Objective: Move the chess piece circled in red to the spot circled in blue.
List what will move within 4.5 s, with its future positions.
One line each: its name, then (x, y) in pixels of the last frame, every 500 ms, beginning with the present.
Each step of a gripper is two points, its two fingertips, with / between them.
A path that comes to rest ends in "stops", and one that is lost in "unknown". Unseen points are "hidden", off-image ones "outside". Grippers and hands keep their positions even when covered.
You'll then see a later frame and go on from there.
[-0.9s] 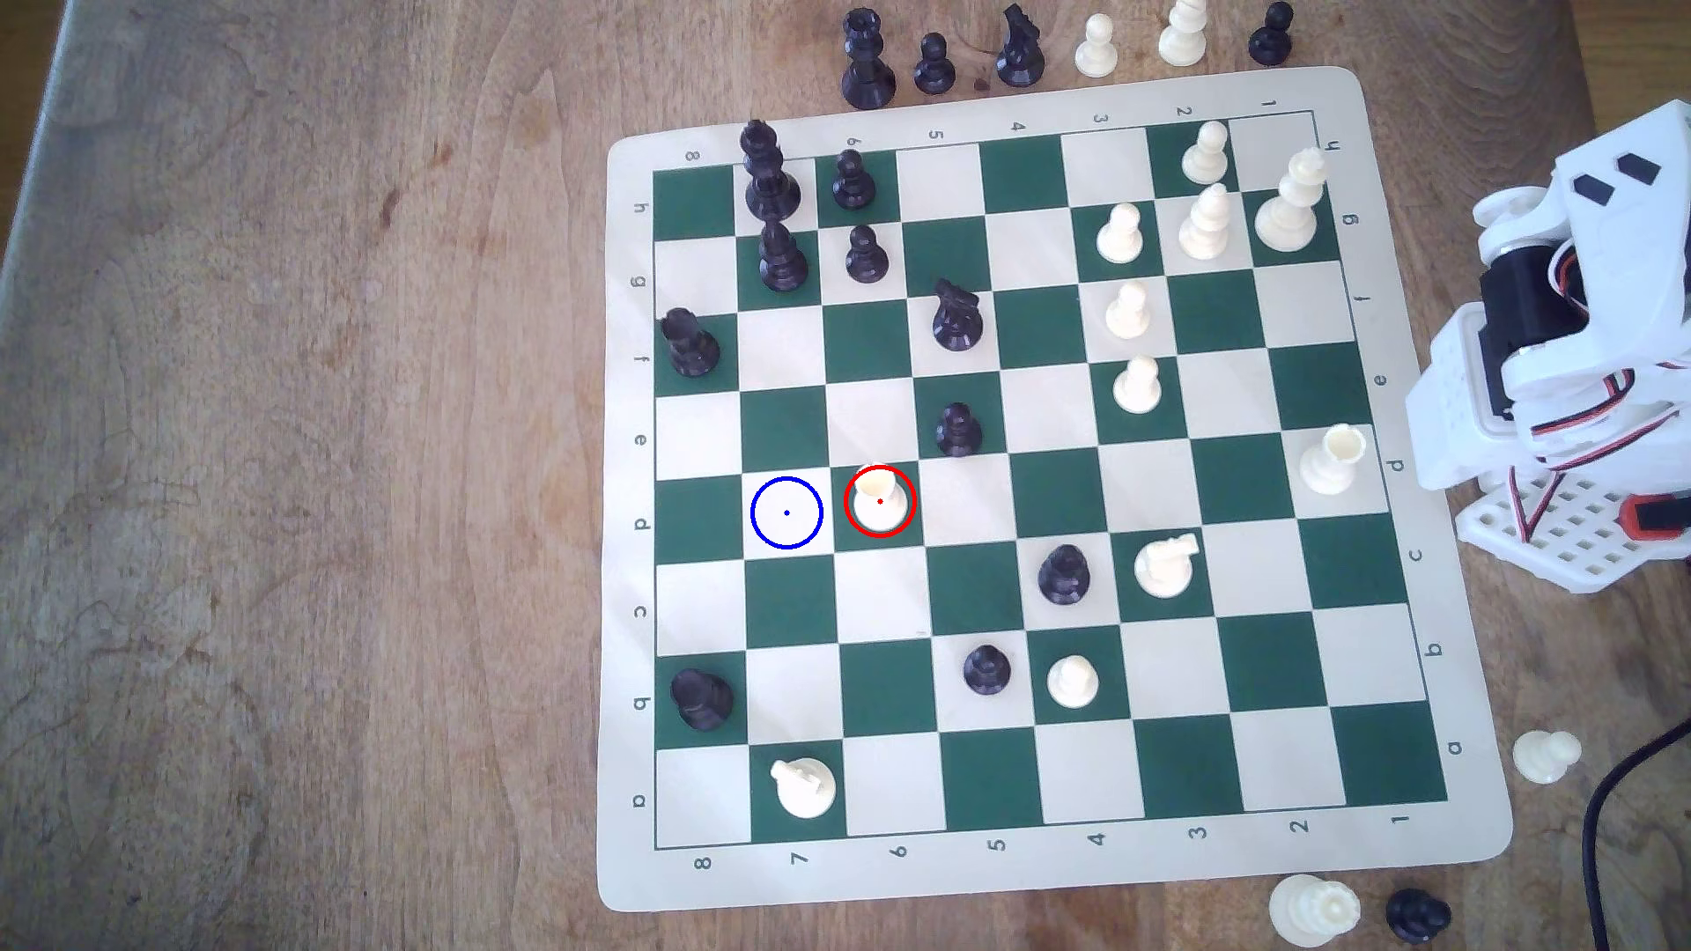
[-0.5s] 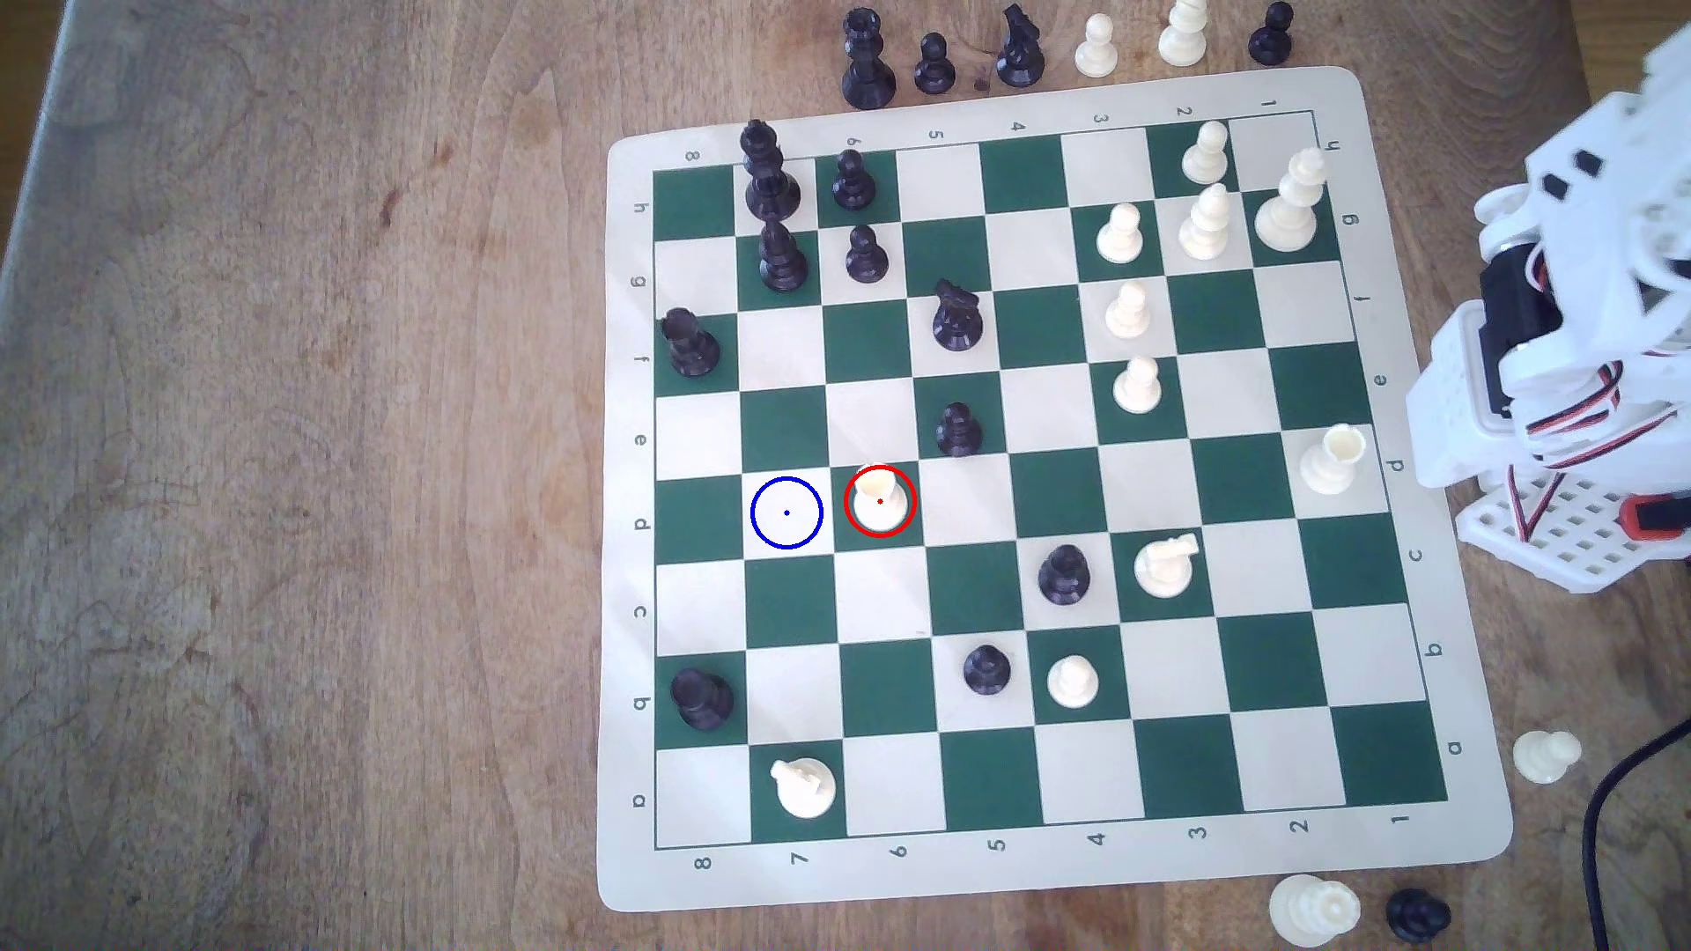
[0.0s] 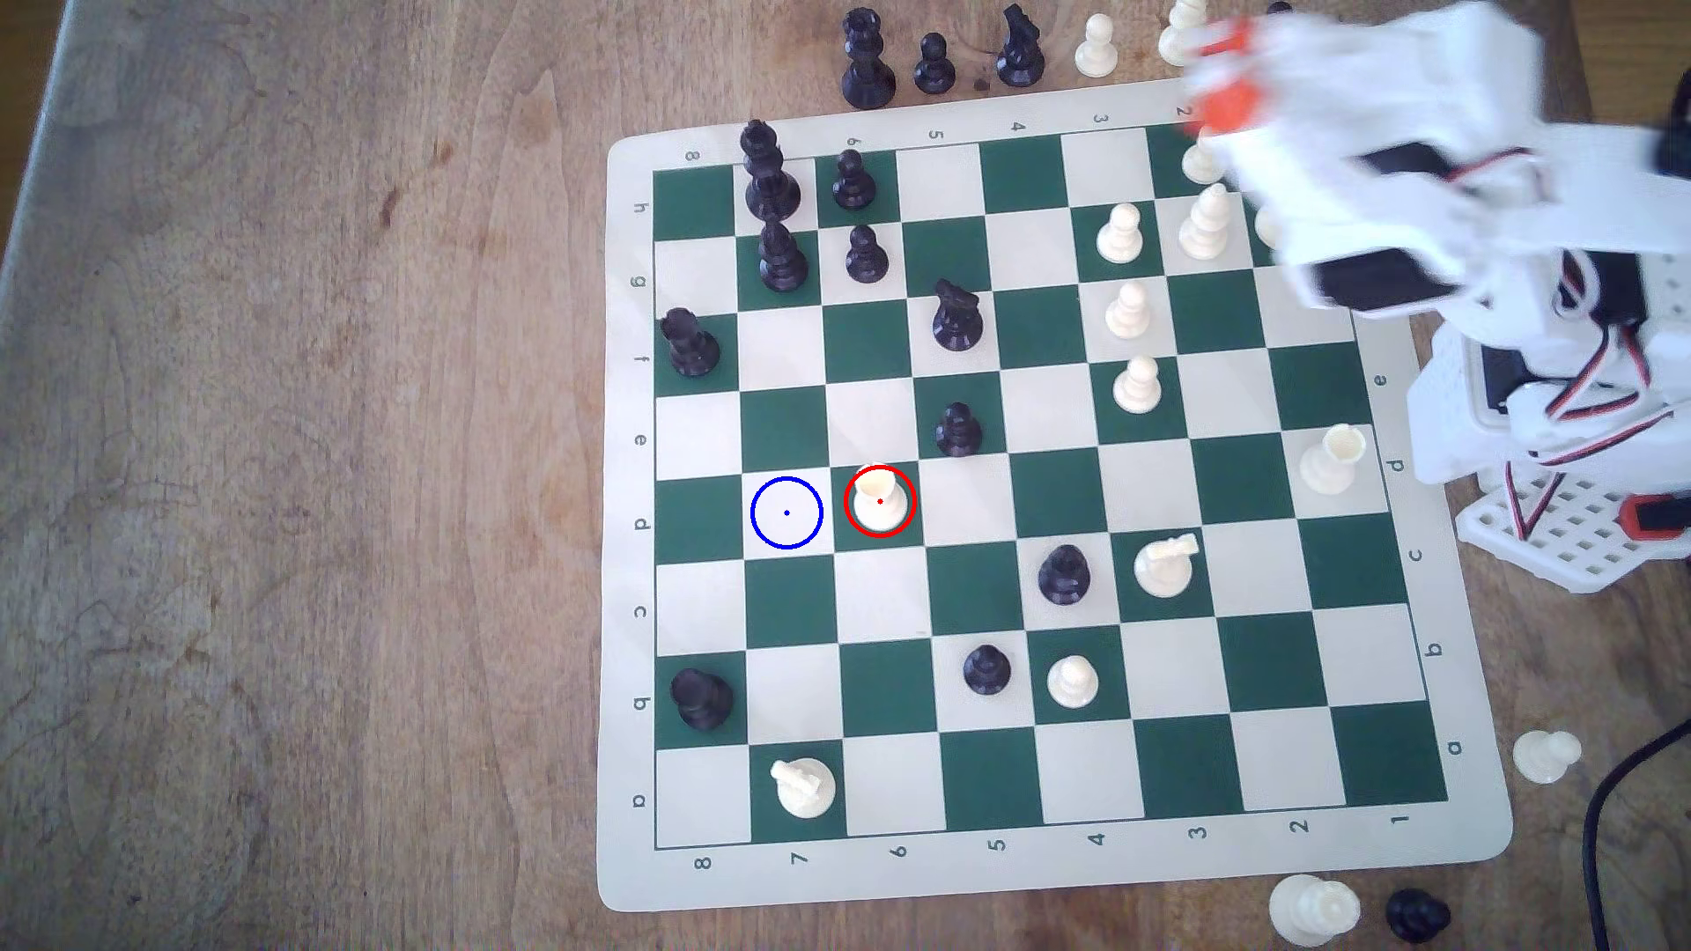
gripper: (1152, 111)/(1153, 110) (1030, 264)/(1030, 237) (975, 344)/(970, 290) (896, 419)/(896, 359) (877, 462)/(877, 395) (869, 485)/(868, 422) (862, 506)/(860, 449) (863, 505)/(862, 481) (845, 481)/(844, 456) (779, 484)/(777, 459)

